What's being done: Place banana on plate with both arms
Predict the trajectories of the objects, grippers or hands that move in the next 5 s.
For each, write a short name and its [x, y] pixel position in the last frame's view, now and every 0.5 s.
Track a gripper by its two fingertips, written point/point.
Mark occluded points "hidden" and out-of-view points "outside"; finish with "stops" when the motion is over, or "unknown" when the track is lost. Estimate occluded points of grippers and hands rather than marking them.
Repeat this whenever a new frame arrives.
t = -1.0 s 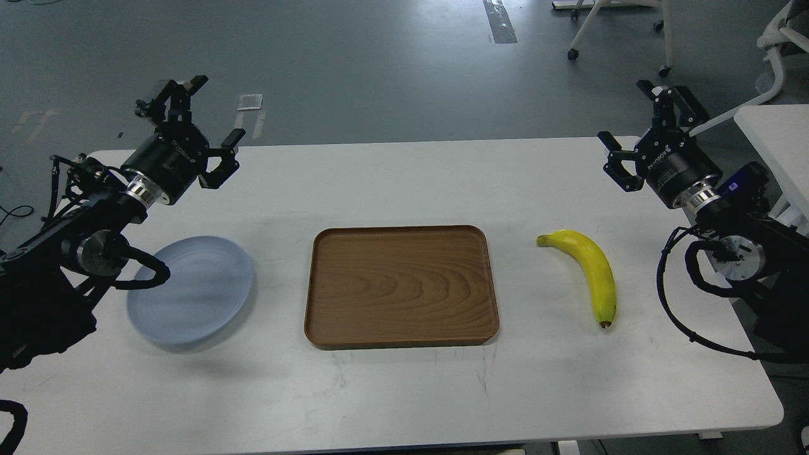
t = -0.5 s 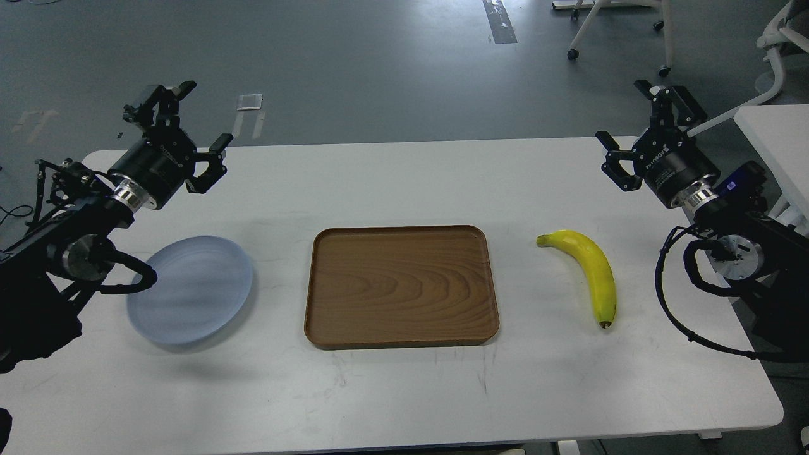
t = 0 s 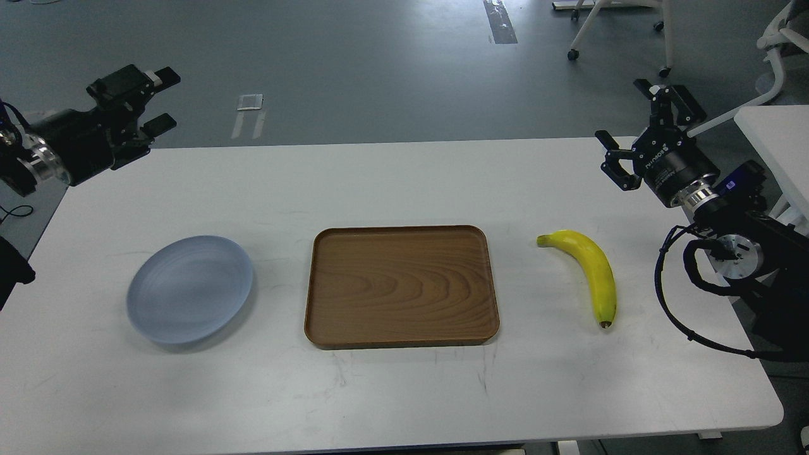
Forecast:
light blue plate: [191, 289] [191, 289] [191, 289] [191, 289] [191, 289] [200, 278] [283, 232] [378, 268] [402, 269] [412, 270] [411, 270]
robot's left gripper: [168, 65]/[171, 109] [158, 249]/[114, 239] [144, 272]/[99, 269] [152, 281]/[116, 280] [143, 283]/[143, 283] [147, 261]/[147, 261] [234, 198]/[234, 198] [341, 227]/[341, 227] [366, 236]/[366, 236] [379, 235]/[379, 235] [375, 237]/[375, 237]
robot's right gripper: [643, 80]/[604, 127] [642, 79]/[603, 126] [641, 80]/[602, 127] [641, 79]/[602, 126] [641, 80]/[602, 127] [641, 80]/[602, 127] [648, 55]/[606, 104] outside/[578, 15] outside/[585, 26] outside/[588, 32] outside/[588, 37]

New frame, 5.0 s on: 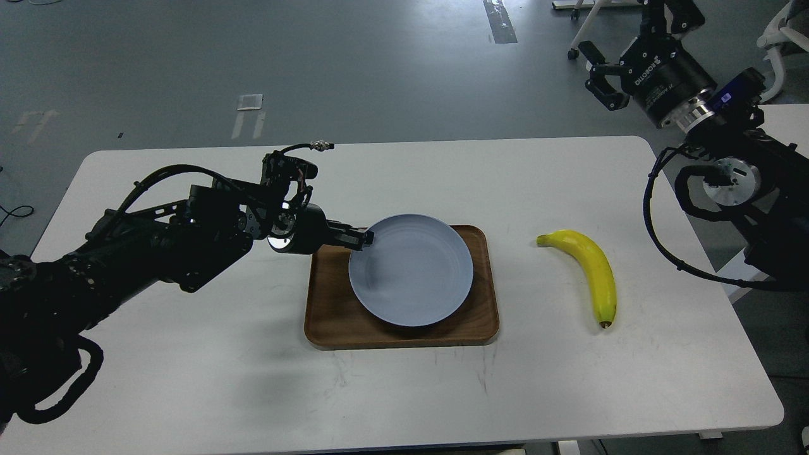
yellow banana: [589, 269] [589, 269] [589, 269] [589, 269] [589, 269] [589, 269] [586, 245] [538, 212] [444, 232] [422, 257] [418, 268]
robot's left gripper: [375, 237]/[375, 237] [387, 239]/[352, 230] [355, 69]/[337, 105] [306, 33]/[303, 81] [309, 35]/[306, 83] [308, 34]/[304, 82] [311, 35]/[307, 83] [314, 36]/[310, 84] [321, 30]/[318, 79] stops
robot's right gripper: outside/[588, 37] outside/[596, 35] outside/[599, 54] [554, 198]/[591, 195] [572, 236]/[611, 221] [566, 259]/[602, 244] [586, 259]/[589, 258] [551, 169]/[555, 168] [435, 224]/[439, 221] [413, 249]/[421, 245] [404, 251]/[440, 234]

